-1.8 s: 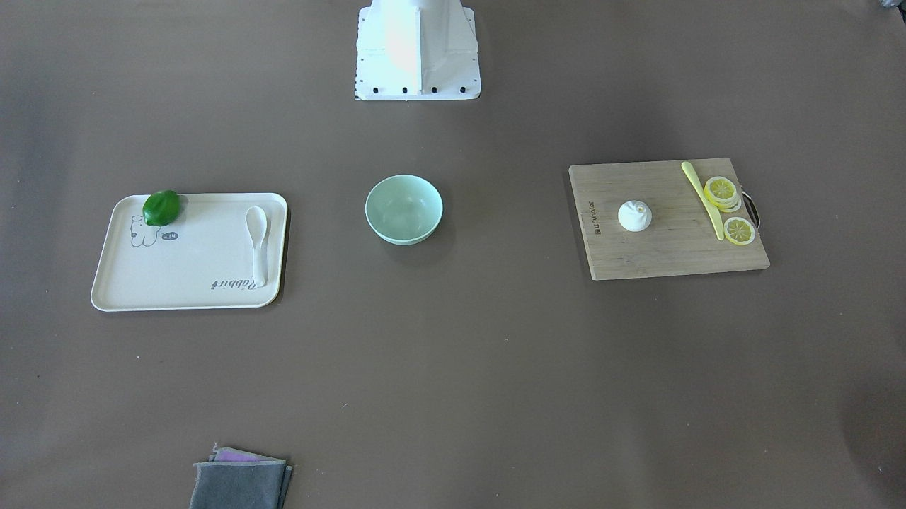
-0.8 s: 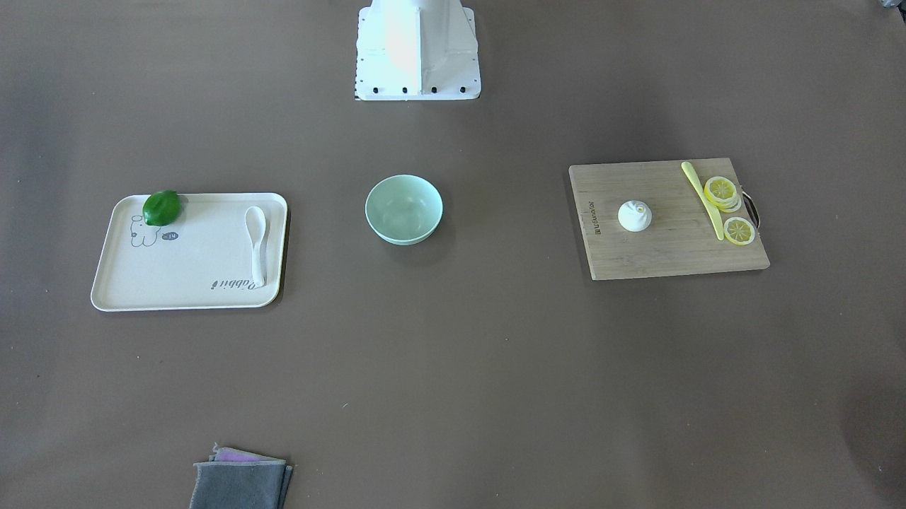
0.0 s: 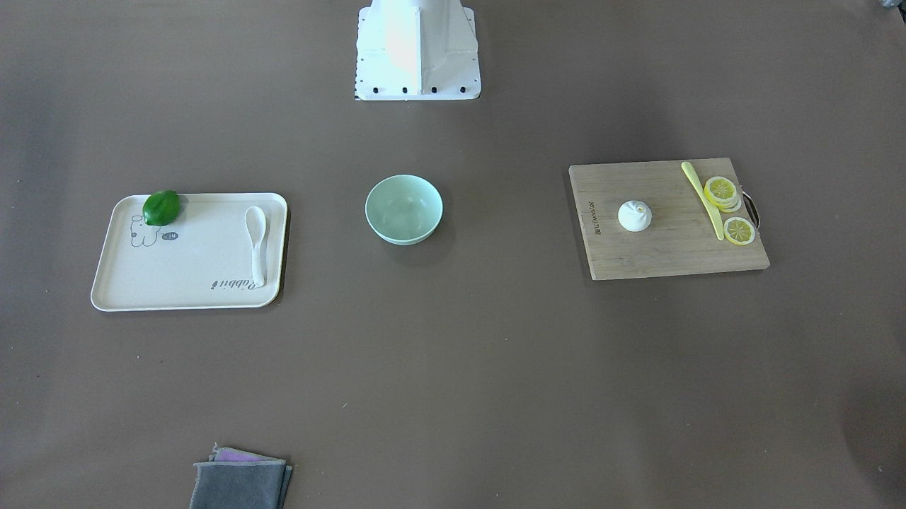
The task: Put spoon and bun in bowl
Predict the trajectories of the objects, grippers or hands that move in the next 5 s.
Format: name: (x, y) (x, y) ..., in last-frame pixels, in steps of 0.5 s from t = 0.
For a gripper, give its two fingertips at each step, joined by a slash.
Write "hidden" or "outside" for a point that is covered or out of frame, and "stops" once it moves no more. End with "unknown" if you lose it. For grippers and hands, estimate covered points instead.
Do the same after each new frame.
robot's left gripper: outside outside outside outside outside/(858, 215) (863, 240)/(808, 228) (830, 242)/(777, 228) (825, 243)/(773, 228) (823, 243)/(770, 228) (818, 245)/(766, 229) (757, 247)/(709, 233)
robot's right gripper: outside outside outside outside (26, 246)/outside (162, 251)/(103, 270) (238, 247)/(185, 263) (272, 255)/(228, 266) (271, 256)/(239, 263) (258, 261)/(249, 263) (253, 264)/(249, 264)

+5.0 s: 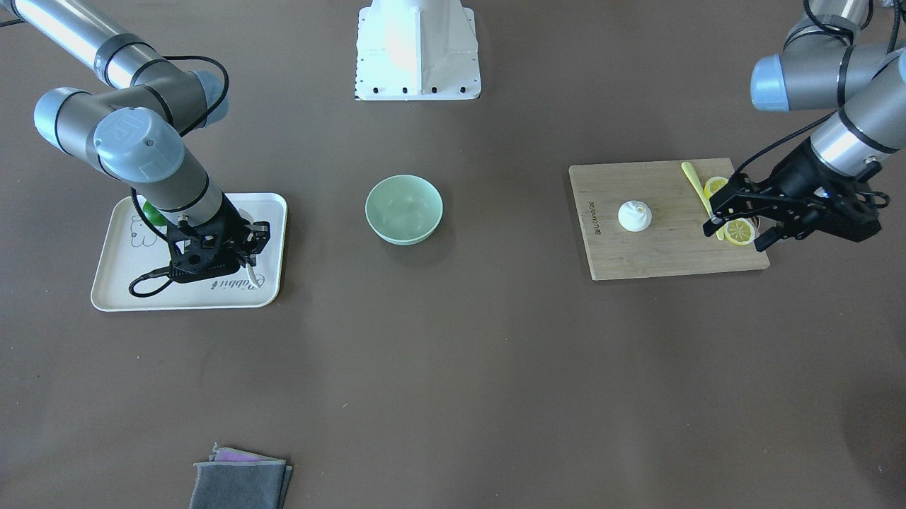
white ceramic spoon: (251, 246) (267, 240) (284, 234) (308, 227) (331, 219) (354, 212) (395, 222) (411, 226) stops
white steamed bun: (634, 216) (634, 216) (634, 216) (630, 213) (626, 211) (621, 208) (598, 211) (558, 206) (507, 195) (456, 184) (412, 195)
robot's left gripper: (757, 247)/(709, 233) (655, 242)/(609, 231) (650, 224)/(605, 214) (656, 219)/(614, 210) (635, 215)/(623, 212) (627, 211)/(619, 208) (599, 214)/(594, 212) (592, 215)/(586, 213) (557, 209)/(552, 208) (466, 185)/(460, 184) (414, 194)/(408, 193)
robot's right gripper: (253, 264)/(249, 264) (263, 257)/(259, 257) (286, 252)/(282, 253) (302, 249)/(298, 249) (328, 238)/(324, 238) (362, 224)/(358, 225) (406, 229)/(401, 230) (415, 232)/(406, 234) (410, 231)/(359, 241) (321, 245)/(266, 262) (242, 255)/(186, 275)

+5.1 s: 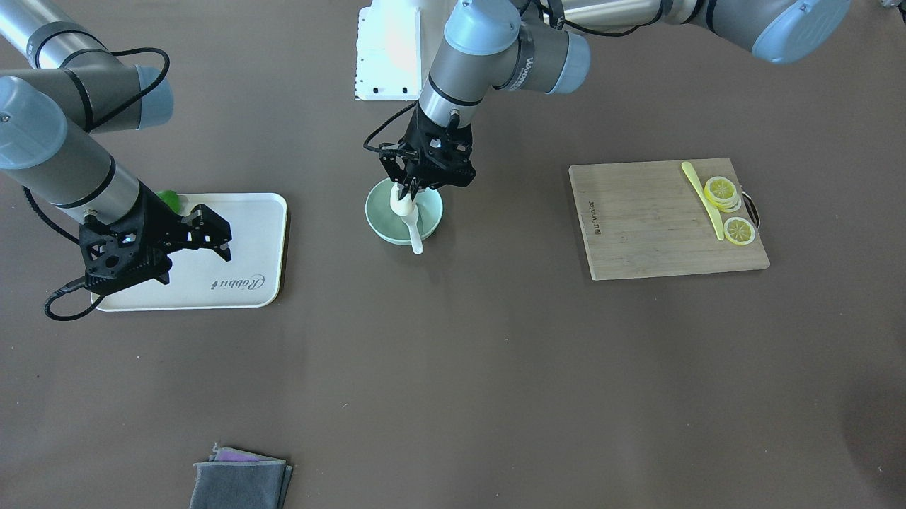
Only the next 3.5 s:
white steamed bun: (401, 199) (396, 209) (390, 219) stops
robot's left gripper: (408, 200)/(402, 199) (418, 208)/(385, 201) (440, 212)/(389, 201) (474, 210)/(423, 199) (656, 217)/(595, 209) (871, 219)/(802, 221) outside outside
robot's right gripper: (227, 257)/(170, 278) (196, 263)/(137, 283) (168, 271)/(107, 289) (156, 273)/(94, 288) (78, 266)/(8, 281) outside outside outside

